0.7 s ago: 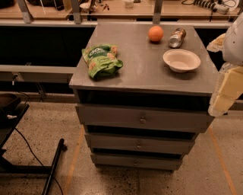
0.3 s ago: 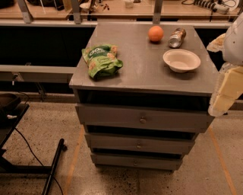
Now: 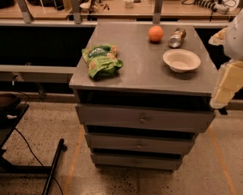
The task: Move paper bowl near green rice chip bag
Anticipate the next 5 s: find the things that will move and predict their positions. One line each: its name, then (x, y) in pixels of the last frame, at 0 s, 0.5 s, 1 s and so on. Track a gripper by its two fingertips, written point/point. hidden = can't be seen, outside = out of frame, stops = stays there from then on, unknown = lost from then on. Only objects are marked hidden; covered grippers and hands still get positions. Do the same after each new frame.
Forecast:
white paper bowl: (182, 61) (182, 61) (182, 61) (182, 61) (180, 58) (180, 55) (185, 52) (177, 39) (169, 26) (151, 26) (140, 31)
robot gripper: (216, 106)/(210, 42) (220, 82)/(219, 23) (218, 70)/(221, 17) (203, 74)/(206, 28) (192, 73)/(194, 41) (186, 68)/(188, 51) (185, 60)/(187, 53) (179, 49)/(181, 41) (173, 38)/(175, 30) (157, 36)/(158, 28) (145, 41)/(146, 32)

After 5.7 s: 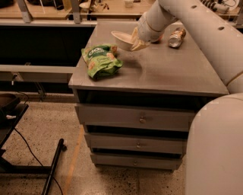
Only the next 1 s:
white paper bowl: (126, 41) (123, 51) (127, 55)
robot gripper: (131, 50)/(132, 41) (129, 62)/(126, 47) (136, 77)/(123, 41)

